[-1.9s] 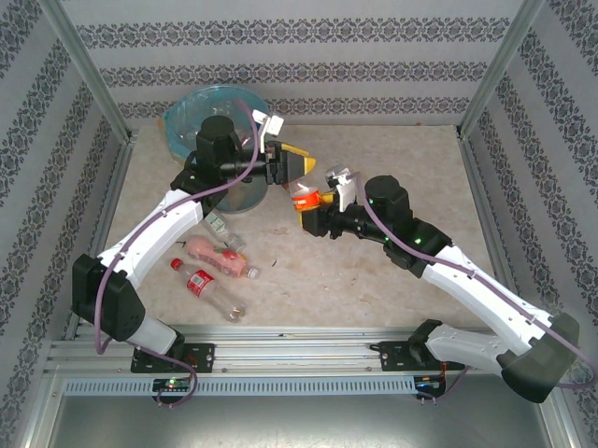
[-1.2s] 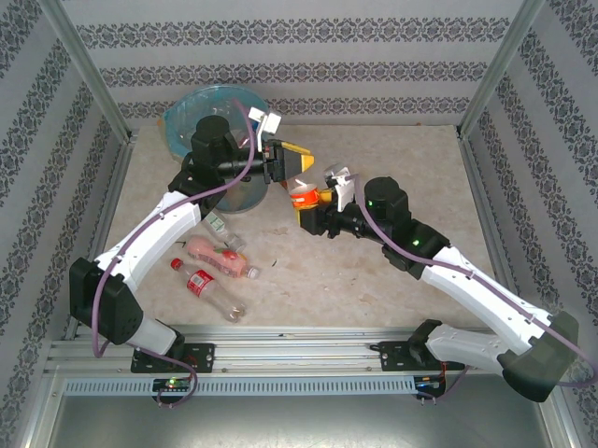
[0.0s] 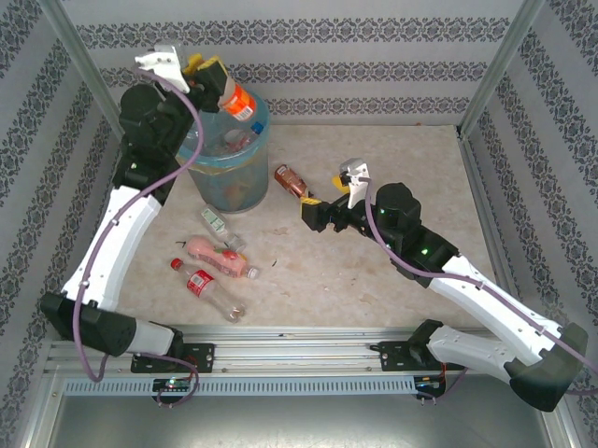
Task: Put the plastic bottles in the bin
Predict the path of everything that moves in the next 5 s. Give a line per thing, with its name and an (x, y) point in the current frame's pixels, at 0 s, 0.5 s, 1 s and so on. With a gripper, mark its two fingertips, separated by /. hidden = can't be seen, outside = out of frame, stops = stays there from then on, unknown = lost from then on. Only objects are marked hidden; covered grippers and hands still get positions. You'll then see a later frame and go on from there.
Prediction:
clear bottle with orange label: (235, 97) (238, 119) (238, 119) (234, 122) (225, 135) (224, 138) (223, 139) (222, 140) (221, 137) stops
robot's left gripper: (201, 58)/(217, 59) (227, 81)/(241, 84) (229, 86)/(242, 89) (224, 85)/(238, 88) (216, 96)/(230, 100) (219, 101)/(232, 105) (224, 105)/(236, 110) (219, 106)/(244, 113) (217, 97)/(238, 102) (288, 145)/(305, 158) (287, 150)/(307, 167)
robot's right gripper: (302, 199)/(331, 182) (300, 202)/(329, 183) (298, 204)/(326, 185) (293, 206)/(321, 187) (291, 208)/(318, 189) (287, 207)/(314, 188) (285, 208)/(311, 189) (285, 207)/(312, 188) (287, 199)/(316, 180) (323, 220)/(345, 201) (328, 233)/(347, 213)

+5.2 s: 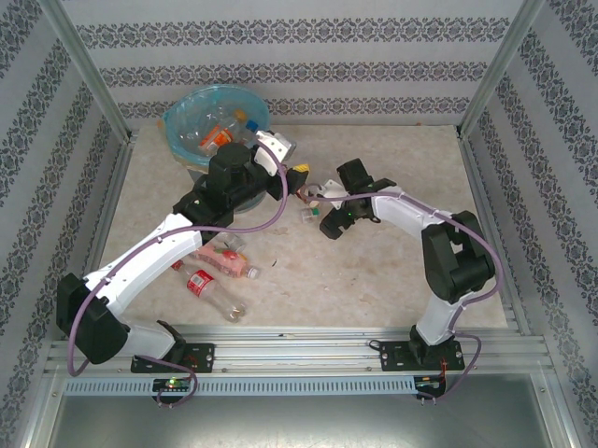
clear bottle with green neck band: (330, 212) (331, 210) (329, 208) (328, 206) (338, 217) (336, 220) (335, 217) (336, 221) (340, 209) (332, 198) (332, 192)
robot's left gripper: (286, 149)/(306, 166) (280, 144)/(302, 162) (277, 142)/(299, 160) (277, 140)/(300, 158) (276, 139)/(299, 158) (274, 140)/(297, 158) (273, 140)/(296, 158) (271, 140)/(295, 157) (269, 136)/(293, 152) (285, 140)/(308, 152) (303, 141)/(320, 151)
robot's right gripper: (328, 228)/(347, 207) (327, 221)/(345, 198) (321, 209)/(339, 188) (315, 187)/(336, 170) (336, 200)/(361, 189) (322, 222)/(346, 213) (326, 224)/(350, 207) (335, 238)/(351, 227) (335, 232)/(349, 223) (332, 222)/(347, 214) (327, 212)/(342, 203)

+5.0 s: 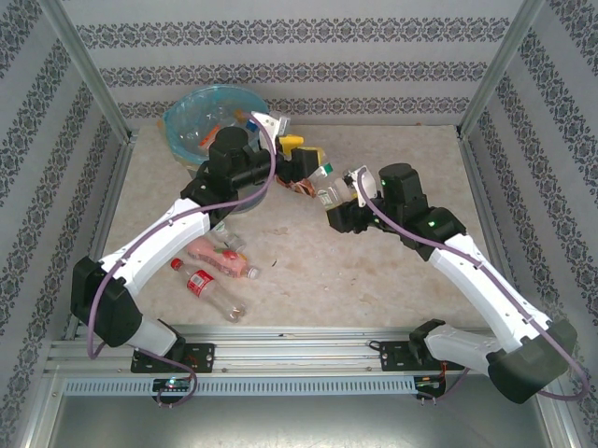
clear bottle with green neck band: (332, 191) (325, 184) (312, 163) (299, 142) (252, 124) (219, 129) (213, 135) (208, 134) (203, 131) stops
robot's left gripper: (303, 141)/(320, 151) (313, 137)/(324, 143) (317, 137)/(320, 138) (283, 106)/(290, 107) (214, 79)/(225, 78) (182, 94)/(195, 91) (180, 97)/(194, 96) (177, 92)/(191, 92) (180, 85)/(194, 86) stops
robot's right gripper: (327, 212)/(342, 203) (319, 208)/(333, 197) (318, 202)/(332, 191) (319, 186)/(349, 166) (317, 180)/(348, 161) (314, 181)/(344, 162) (309, 176)/(338, 156) (306, 174)/(335, 155) (303, 176)/(332, 156) (305, 179)/(333, 158) (304, 182)/(331, 161)

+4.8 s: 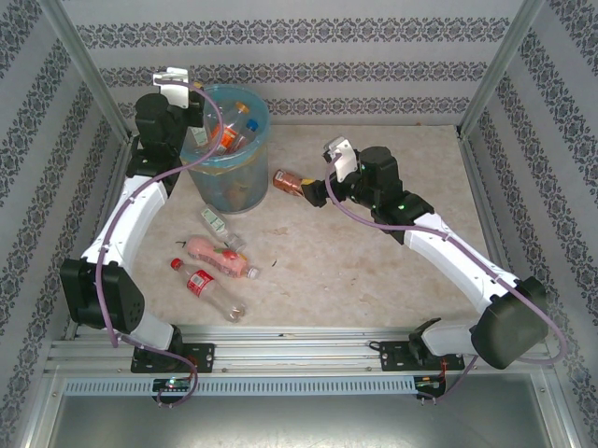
clear bottle with orange label: (225, 136) (225, 136) (225, 136) (227, 138) (228, 138) (218, 138) (212, 138) (211, 137) (202, 135) (203, 134) (207, 134)
clear bottle with green neck band: (201, 129) (202, 129) (203, 129) (201, 130) (204, 129) (200, 130) (200, 131) (202, 131) (225, 125) (226, 125) (231, 124)
bin with blue liner: (221, 147) (221, 147) (221, 147) (221, 147) (222, 147) (213, 147) (207, 146) (207, 146) (209, 145) (209, 145) (214, 145)
robot's left gripper: (179, 84)/(194, 86) (187, 83)/(201, 87) (185, 85)/(204, 90) (190, 95)/(207, 99) (203, 103)/(218, 106) (189, 106)/(203, 110) (180, 111)/(206, 118) (181, 126)/(204, 121) (212, 122)/(230, 118) (212, 130)/(230, 125) (223, 126)/(239, 122)
robot's right gripper: (304, 181)/(332, 161) (302, 183)/(329, 163) (301, 183)/(329, 162) (300, 184)/(328, 163) (299, 183)/(327, 163) (298, 184)/(326, 164) (298, 185)/(326, 164) (298, 185)/(325, 164) (298, 186)/(325, 165) (299, 189)/(326, 168) (299, 192)/(327, 171)

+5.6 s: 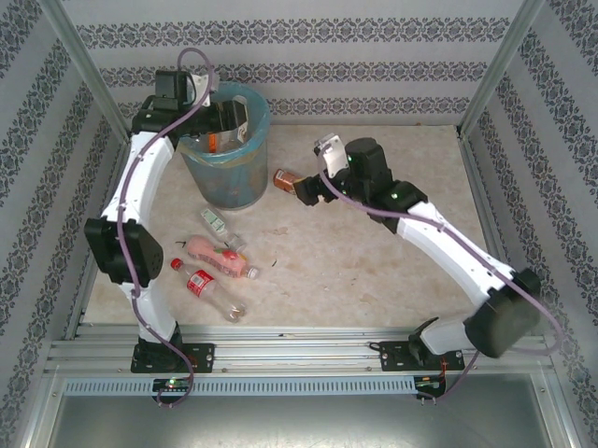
brown coffee bottle: (294, 184) (294, 184) (293, 185) (295, 187) (298, 190) (296, 180) (290, 163) (278, 163) (233, 126) (193, 91) (207, 106)
robot's left gripper: (227, 119)/(245, 115) (231, 126)/(255, 136) (224, 140)/(249, 152) (219, 136)/(245, 149) (216, 135)/(243, 148) (223, 134)/(250, 145) (251, 138)/(272, 145) (264, 143)/(273, 147) (242, 118)/(254, 122) (169, 76)/(190, 77) (196, 88)/(214, 91)
robot's right gripper: (298, 182)/(327, 164) (298, 188)/(318, 177) (302, 199)/(313, 192) (303, 200)/(312, 194) (301, 204)/(308, 199) (323, 201)/(331, 197) (301, 190)/(308, 184) (282, 196)/(287, 189) (278, 193)/(304, 168) (288, 189)/(316, 166) (291, 191)/(320, 168)

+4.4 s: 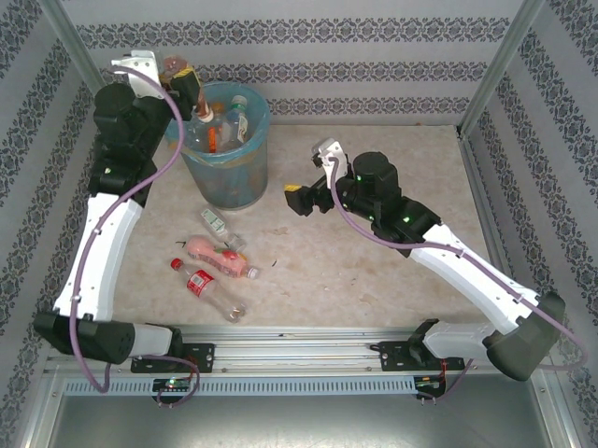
brown coffee bottle: (189, 87) (208, 106) (199, 106) (191, 111) (191, 111) (196, 116) (197, 125) (198, 133) (198, 140) stops
robot's left gripper: (168, 70)/(189, 71) (193, 89)/(211, 91) (179, 80)/(199, 83) (174, 87)/(193, 90) (173, 83)/(191, 86) (184, 100)/(202, 101) (188, 125)/(205, 125) (182, 121)/(209, 122) (174, 123)/(198, 123) (167, 183)/(192, 181) (157, 180)/(184, 176)
robot's right gripper: (286, 186)/(315, 163) (291, 191)/(320, 168) (290, 192)/(319, 168) (290, 194)/(318, 171) (287, 195)/(315, 172) (285, 193)/(312, 170) (283, 196)/(310, 174) (283, 196)/(310, 174) (269, 205)/(290, 186) (230, 259)/(241, 242) (230, 277)/(240, 260)

